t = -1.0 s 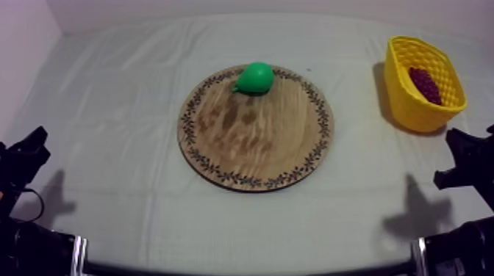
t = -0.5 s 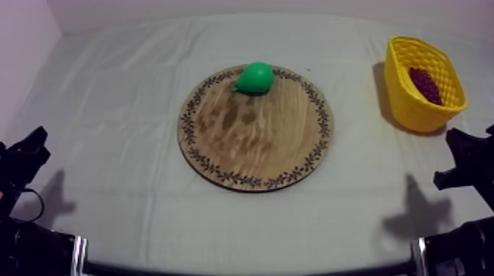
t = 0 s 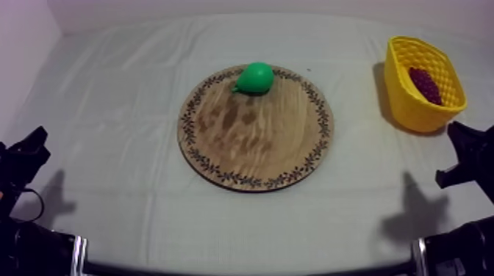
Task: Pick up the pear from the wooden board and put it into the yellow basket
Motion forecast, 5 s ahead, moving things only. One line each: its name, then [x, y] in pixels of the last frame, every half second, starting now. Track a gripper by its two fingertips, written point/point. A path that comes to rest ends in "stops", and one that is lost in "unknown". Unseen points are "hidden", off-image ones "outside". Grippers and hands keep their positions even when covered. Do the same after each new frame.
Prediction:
robot's right gripper: [454, 130]/[454, 130] [464, 75]/[464, 75] outside outside outside [275, 29]/[275, 29] [268, 44]/[273, 25] [263, 63]/[268, 20] [267, 83]/[269, 44] [264, 94]/[265, 57] [257, 91]/[259, 64]

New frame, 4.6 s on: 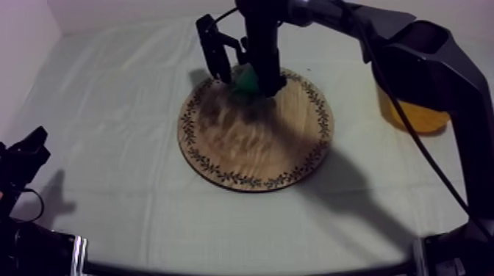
green pear: [253, 79] hidden hidden hidden hidden [443, 36] [438, 74] hidden hidden hidden hidden
robot's right gripper: [263, 95]/[264, 58] [259, 90]/[260, 64] [274, 49]/[280, 23] outside outside [423, 26]/[450, 24] [421, 75]/[450, 72] [420, 63]/[456, 60] [434, 46]/[468, 43] [443, 61]/[470, 56] [445, 114]/[449, 112]

